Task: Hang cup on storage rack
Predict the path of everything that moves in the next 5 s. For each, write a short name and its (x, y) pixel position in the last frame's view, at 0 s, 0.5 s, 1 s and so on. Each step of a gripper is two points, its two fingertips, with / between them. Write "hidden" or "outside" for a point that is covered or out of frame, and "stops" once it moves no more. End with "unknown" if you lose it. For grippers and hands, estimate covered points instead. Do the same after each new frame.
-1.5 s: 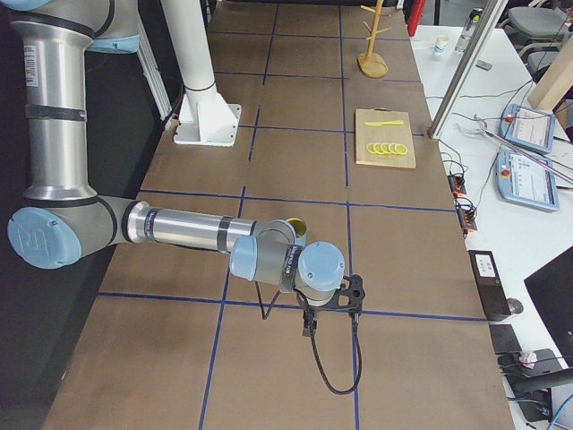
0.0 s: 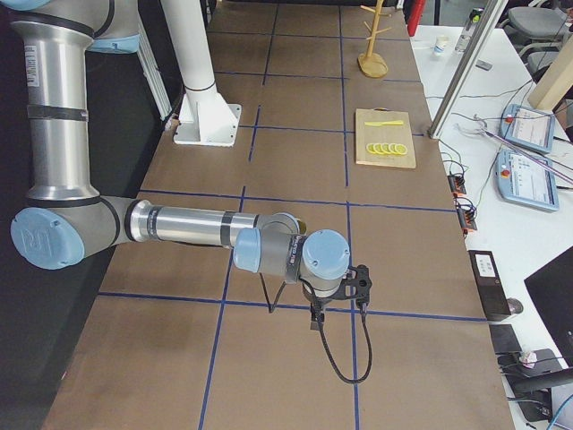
blue cup with yellow interior: (295, 236) (295, 236) (295, 236) (295, 236) (295, 236) (295, 236) (295, 236) (295, 236) (299, 223) (310, 195) (321, 166)
robot's right gripper: (317, 285)/(316, 319) (327, 279)/(327, 314) (336, 261)/(335, 295) (331, 234)/(327, 262) (315, 224)/(311, 250) (306, 223)/(303, 248) (299, 224)/(297, 249) (295, 226)/(292, 250) (296, 237)/(294, 249) (299, 226)/(299, 227) (319, 171)/(319, 172)

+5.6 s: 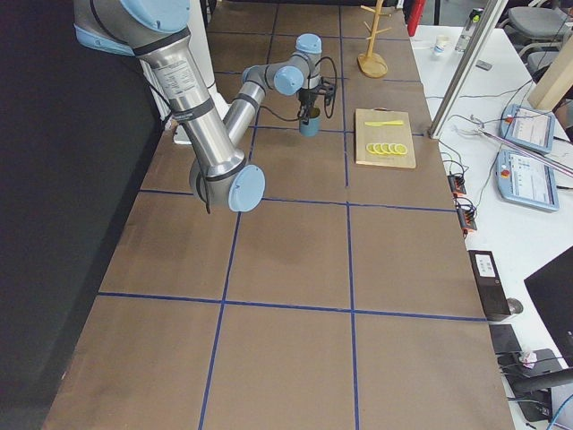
robot's left gripper: outside outside outside outside outside outside (321, 13)/(313, 17) (319, 42)/(306, 46) (308, 73)/(292, 77) (311, 96)/(295, 101) (302, 103)/(287, 106)
robot's right gripper: (307, 124)/(306, 124) (303, 116)/(302, 116) (300, 116)/(300, 117) (302, 110)/(296, 119) (319, 100)/(310, 114) (335, 108)/(326, 124) (343, 129)/(337, 148) (343, 150)/(339, 170) (338, 159)/(335, 180) stops

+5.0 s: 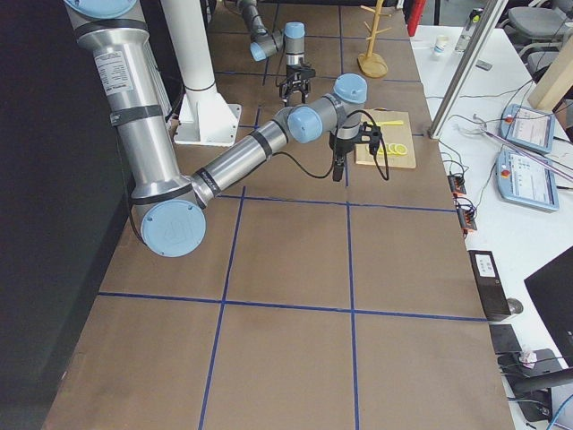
blue cup with yellow interior: hidden hidden hidden hidden hidden (316, 102) (338, 78) (364, 48) (374, 33) (384, 19) (395, 14)
robot's left gripper: (302, 103)/(286, 107) (297, 107)/(281, 110) (298, 110)/(282, 113) (300, 111)/(284, 114) (298, 113)/(290, 115) (302, 107)/(299, 108) (328, 79)/(326, 80) (350, 49)/(350, 50) (352, 36)/(353, 36) (370, 27)/(372, 25) (393, 22)/(396, 19)
robot's right gripper: (339, 158)/(336, 180) (339, 158)/(336, 180) (339, 159)/(336, 180) (339, 159)/(336, 180) (340, 158)/(337, 179) (343, 154)/(340, 175) (346, 151)/(343, 174) (350, 151)/(346, 174) (351, 150)/(348, 173) (352, 147)/(349, 170) (353, 145)/(350, 168)

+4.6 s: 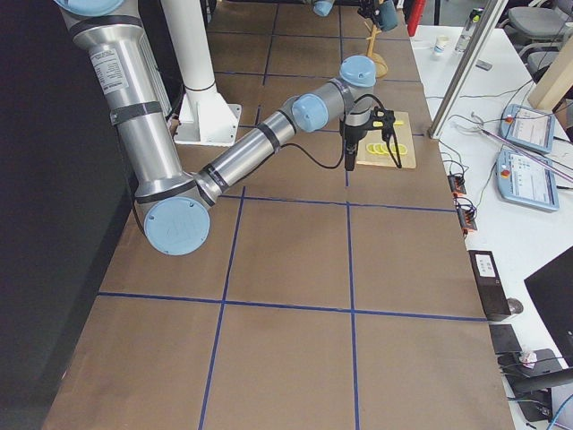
blue cup with yellow interior: (387, 15) (397, 14) (404, 14) (402, 16) (401, 18) (401, 16) (399, 15) (395, 16) (391, 16) (387, 17) (386, 18)
robot's left gripper: (376, 25)/(378, 22) (396, 22)/(399, 19) (399, 19)/(402, 15) (397, 20)/(400, 16) (397, 22)/(400, 18) (398, 20)/(401, 16) (396, 18)/(399, 14) (391, 18)/(394, 14) (387, 18)/(390, 14) (384, 21)/(387, 17) (380, 21)/(383, 18)

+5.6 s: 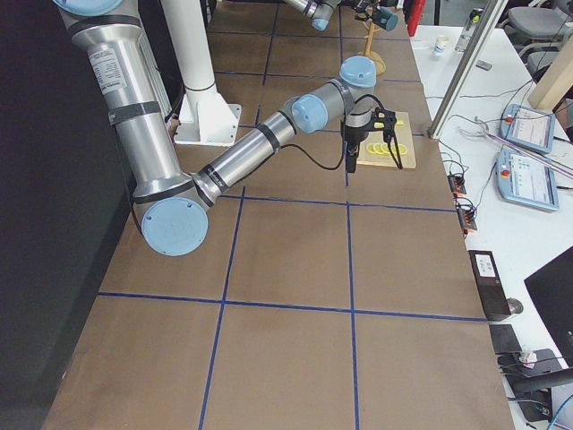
robot's left gripper: (377, 22)/(381, 16) (370, 24)/(382, 7) (364, 13)/outside outside outside outside outside outside outside stops
robot's right gripper: (354, 148)/(351, 171) (354, 149)/(351, 172) (354, 150)/(351, 173) (353, 153)/(349, 176) (354, 159)/(350, 182) (351, 175)/(348, 200) (341, 196)/(339, 223) (325, 222)/(323, 251) (308, 262)/(306, 294) (302, 276)/(299, 309) (301, 280)/(298, 312)

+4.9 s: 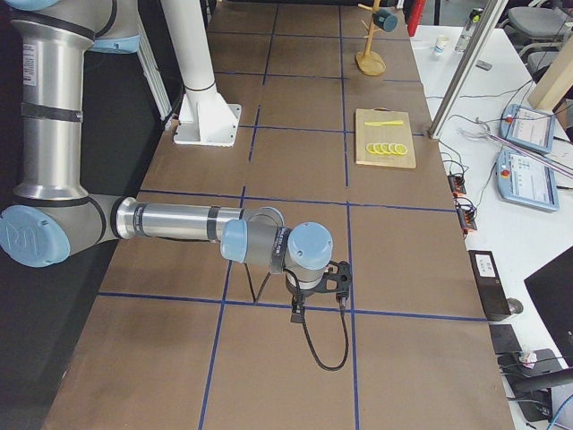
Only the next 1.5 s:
robot's right gripper: (300, 280)/(297, 313) (307, 277)/(306, 310) (310, 276)/(309, 309) (312, 275)/(311, 308)

